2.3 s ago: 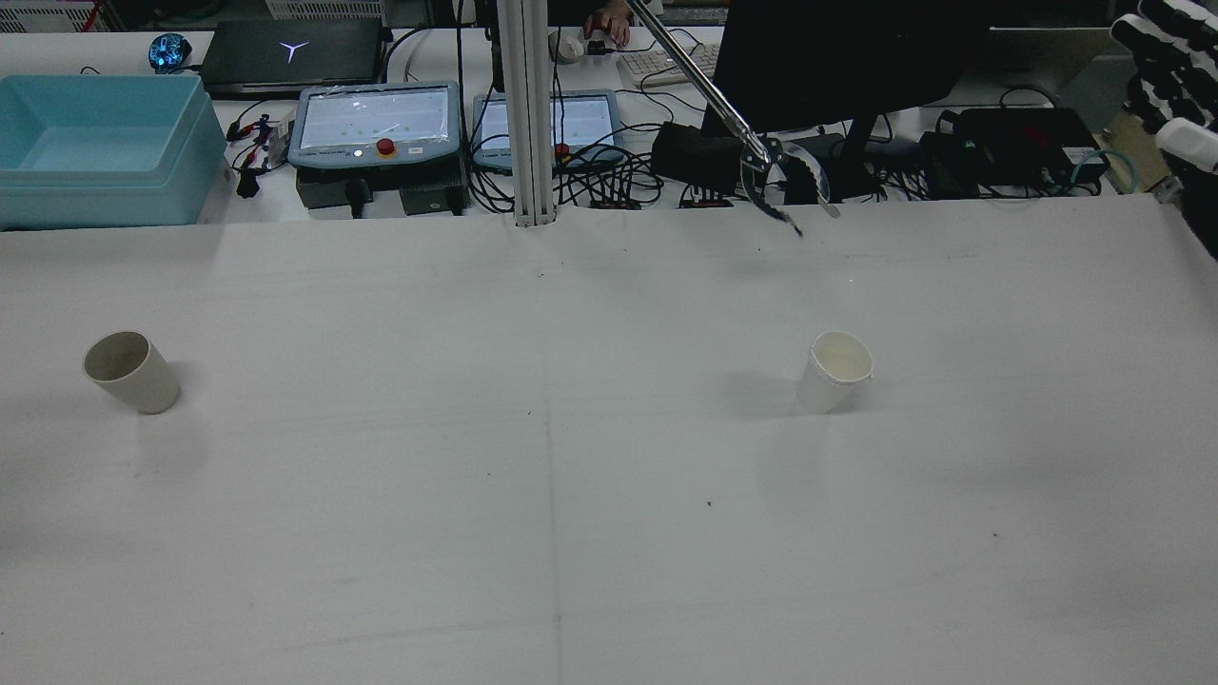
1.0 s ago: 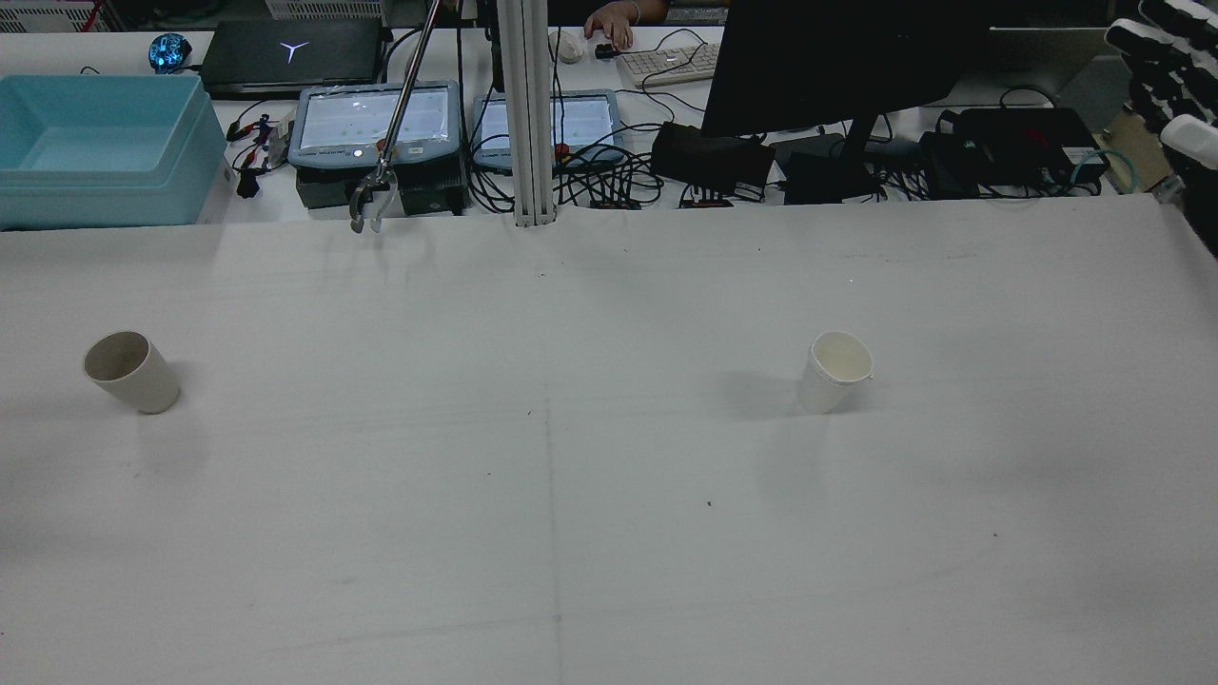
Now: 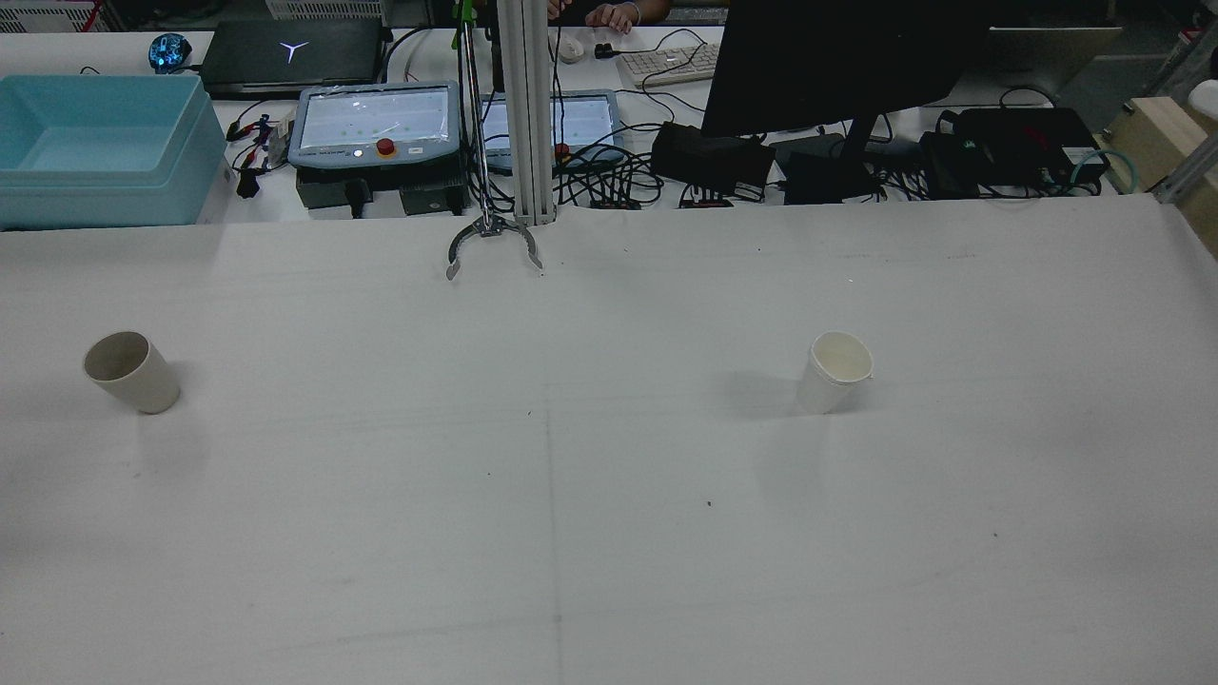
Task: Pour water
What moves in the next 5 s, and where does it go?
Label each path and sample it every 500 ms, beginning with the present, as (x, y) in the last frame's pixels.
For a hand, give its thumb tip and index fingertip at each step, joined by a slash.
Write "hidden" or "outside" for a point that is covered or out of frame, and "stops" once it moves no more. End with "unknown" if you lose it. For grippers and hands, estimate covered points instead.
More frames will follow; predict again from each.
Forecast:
left robot hand: outside outside outside outside outside (18, 432)/(31, 282) (58, 436)/(72, 291) (71, 427)/(82, 285) (78, 427)/(89, 286) (90, 433)/(100, 292) (100, 437)/(110, 296)
right robot hand: (1193, 97)/(1216, 19) (1177, 120)/(1216, 22) (1161, 112)/(1216, 14) (1147, 107)/(1216, 4) (1132, 112)/(1210, 0) (1121, 117)/(1201, 0) (1118, 118)/(1198, 0) (1116, 115)/(1193, 0) stops

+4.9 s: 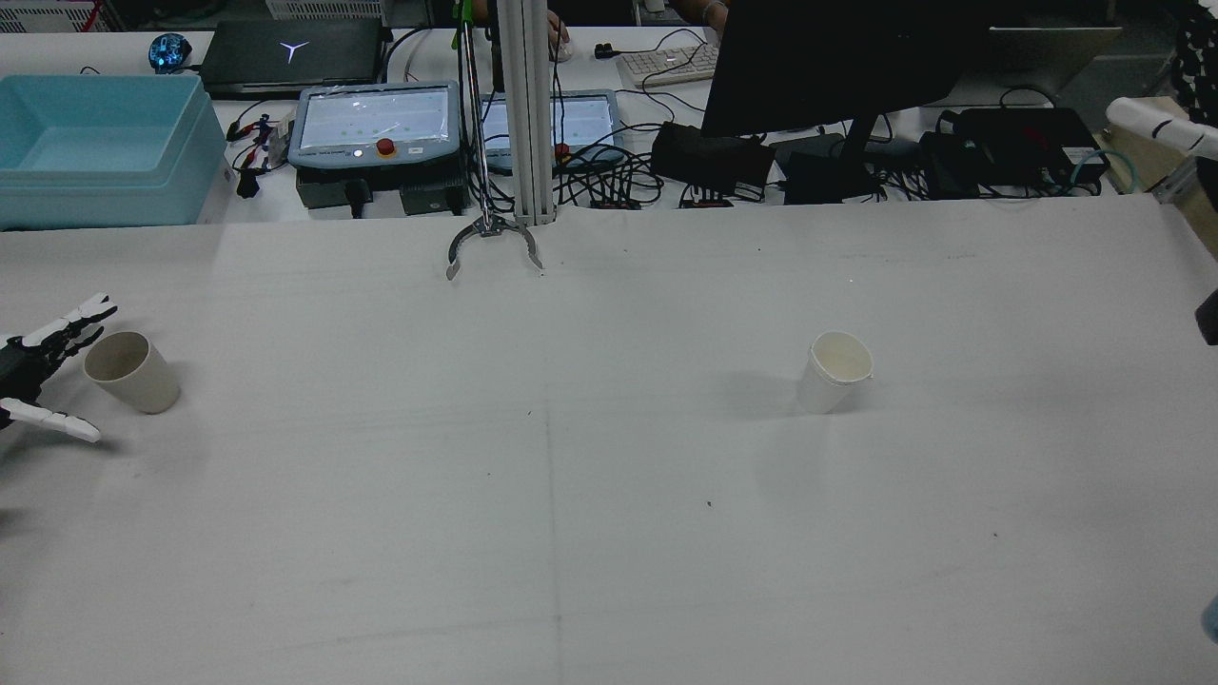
beige paper cup: (131, 373) (131, 373) (131, 373) (131, 373) (131, 373) (132, 371) (134, 369) (130, 366) (108, 354) (91, 343) (68, 344)
left robot hand: (99, 438)/(109, 297) (107, 431)/(117, 293) (119, 423)/(130, 287) (125, 424)/(138, 288) (140, 427)/(154, 294) (151, 420)/(163, 298) (160, 406)/(167, 301) (162, 391)/(167, 303) (140, 375)/(152, 307) (125, 360)/(139, 310) (102, 363)/(120, 311)
right robot hand: (1108, 110)/(1184, 0) (1108, 110)/(1184, 0) (1109, 110)/(1186, 0) (1111, 110)/(1187, 0) (1115, 109)/(1191, 0) (1117, 108)/(1192, 0) (1119, 108)/(1194, 0) (1120, 108)/(1195, 0) (1117, 109)/(1193, 0) (1108, 118)/(1184, 8) (1040, 187)/(1115, 81)

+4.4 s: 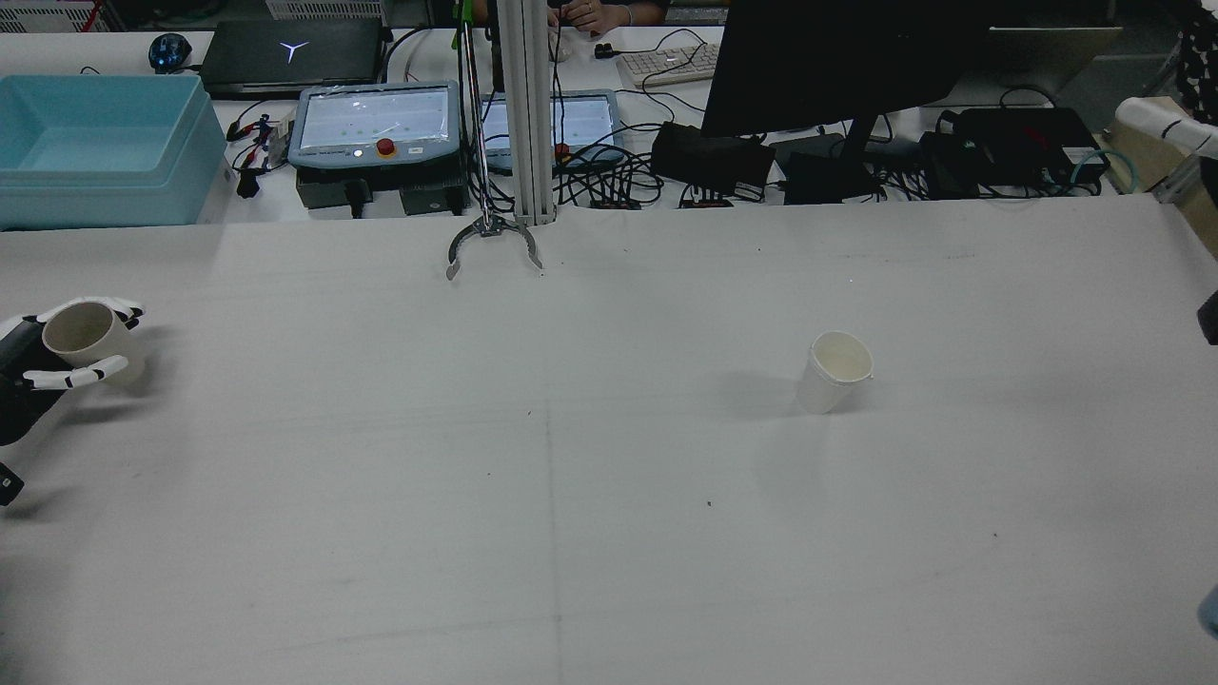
beige paper cup: (93, 342) (71, 344) (48, 346) (36, 349) (24, 358) (19, 361) (19, 364) (16, 365) (11, 370) (7, 381) (4, 390)
left robot hand: (128, 360)/(141, 310) (104, 363)/(122, 311) (81, 366)/(102, 312) (68, 370)/(92, 314) (51, 379)/(76, 320) (46, 382)/(70, 325) (46, 385)/(70, 329) (43, 386)/(69, 331) (34, 390)/(61, 334) (23, 397)/(51, 340) (13, 403)/(42, 344)
right robot hand: (1115, 110)/(1191, 0) (1048, 180)/(1122, 73) (980, 249)/(1053, 147) (942, 296)/(1017, 193) (898, 362)/(974, 259) (896, 350)/(969, 249) (888, 346)/(944, 247) (873, 363)/(924, 263) (855, 372)/(908, 271) (837, 378)/(889, 276) (823, 381)/(875, 280)

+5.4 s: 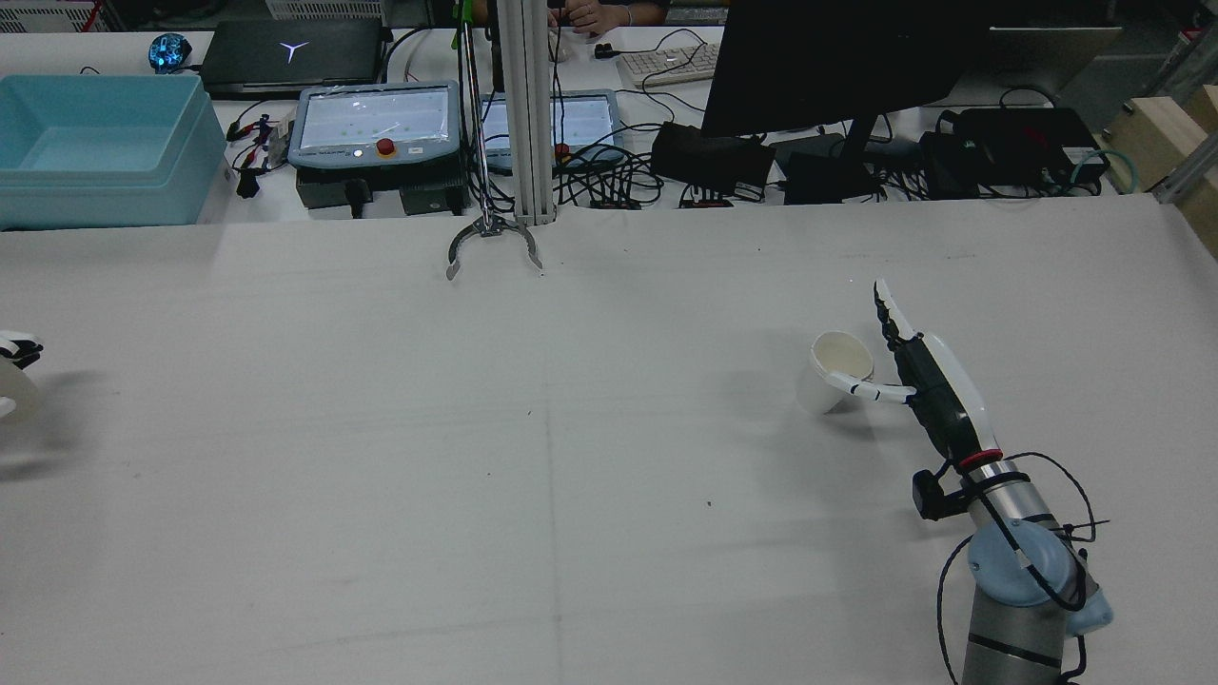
left robot hand: (13, 403)/(42, 344) (13, 405)/(42, 344) (13, 405)/(42, 344) (7, 411)/(32, 350) (1, 416)/(22, 355) (0, 421)/(12, 360) (0, 424)/(4, 365) stops
right robot hand: (824, 375)/(881, 280) (842, 378)/(901, 285) (845, 382)/(909, 285) (831, 389)/(897, 289) (816, 395)/(884, 293) stops

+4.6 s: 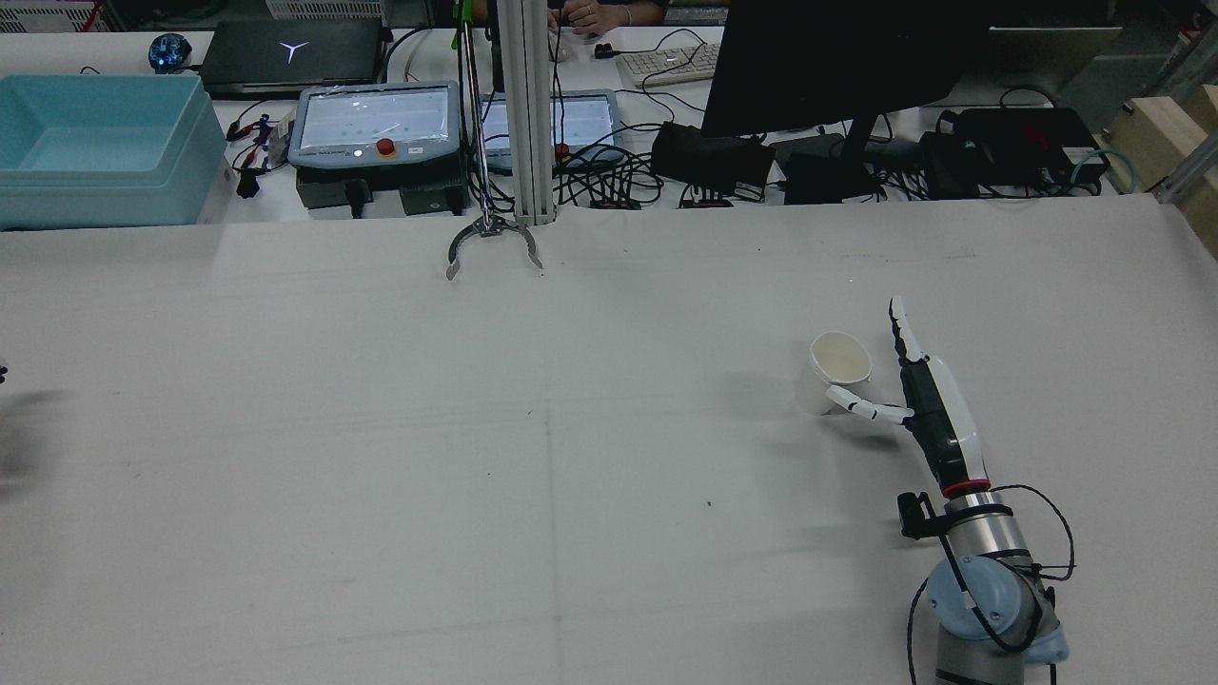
beige paper cup: hidden hidden hidden hidden hidden hidden hidden hidden hidden (6, 388) (114, 346)
white paper cup: (834, 371) (832, 370) (831, 370) (830, 369) (830, 369) (822, 369) (822, 369) (821, 366) (820, 361) (834, 312) (852, 261)
left robot hand: (0, 426)/(6, 369) (0, 426)/(6, 370) (0, 426)/(6, 371) (0, 426)/(10, 369) (0, 426)/(11, 367) (0, 426)/(8, 369) (0, 426)/(6, 369) (0, 426)/(5, 368) (0, 426)/(5, 367) (17, 413)/(48, 345) (145, 376)/(182, 311)
right robot hand: (828, 390)/(894, 297) (822, 388)/(889, 295) (816, 386)/(884, 294) (803, 382)/(871, 289) (795, 382)/(861, 286) (786, 382)/(849, 284) (786, 384)/(849, 284) (783, 377)/(840, 282) (780, 368)/(830, 279) (792, 318)/(843, 229) (805, 264)/(863, 169)

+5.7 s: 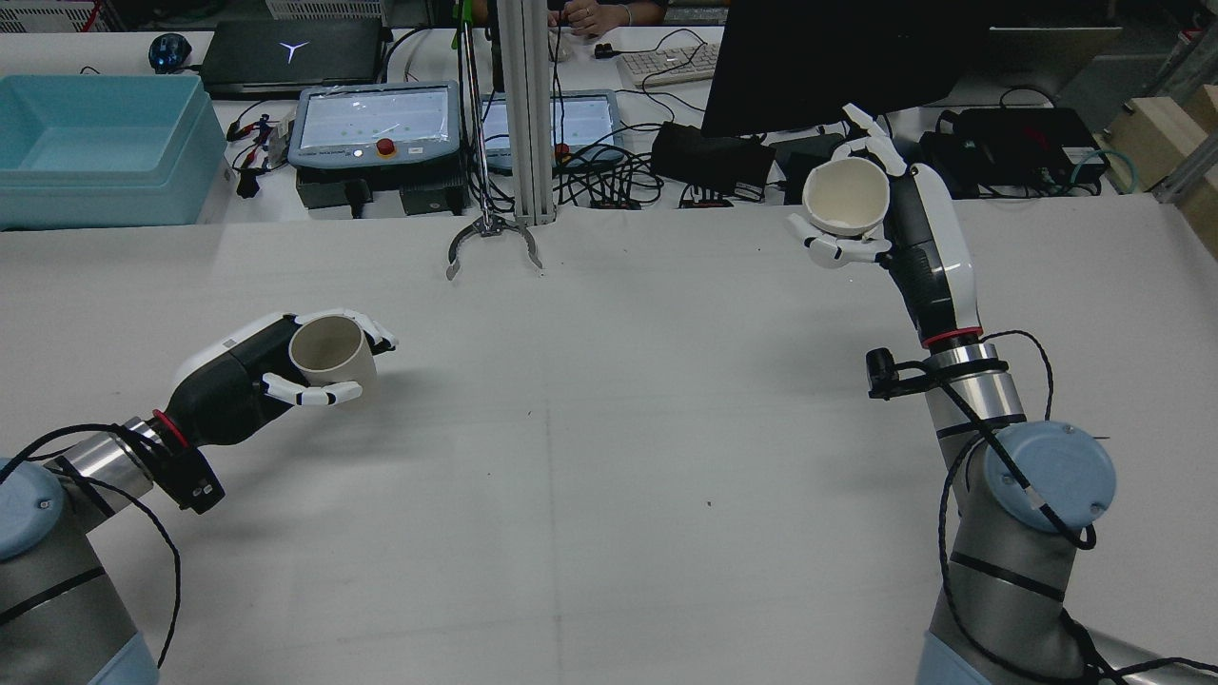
beige paper cup: (333, 356) (424, 380) (547, 421) (568, 430) (569, 432) (568, 432) (552, 428) (340, 376) (163, 341) (92, 357) (20, 373)
white paper cup: (843, 207) (816, 194) (767, 213) (694, 296) (687, 312) (699, 295) (719, 274) (825, 215) (910, 172) (932, 175) (955, 178)
left robot hand: (360, 390)/(394, 341) (448, 417)/(483, 367) (570, 465)/(604, 408) (589, 474)/(625, 417) (592, 476)/(627, 419) (590, 476)/(627, 419) (573, 471)/(611, 414) (367, 410)/(401, 355) (191, 366)/(222, 312) (110, 375)/(137, 319) (29, 384)/(51, 326)
right robot hand: (790, 217)/(847, 107) (762, 211)/(813, 81) (720, 239)/(752, 88) (669, 339)/(652, 161) (672, 357)/(639, 178) (685, 340)/(649, 161) (705, 318)/(668, 141) (791, 249)/(796, 86) (862, 196)/(899, 48) (885, 198)/(923, 56) (908, 199)/(947, 64)

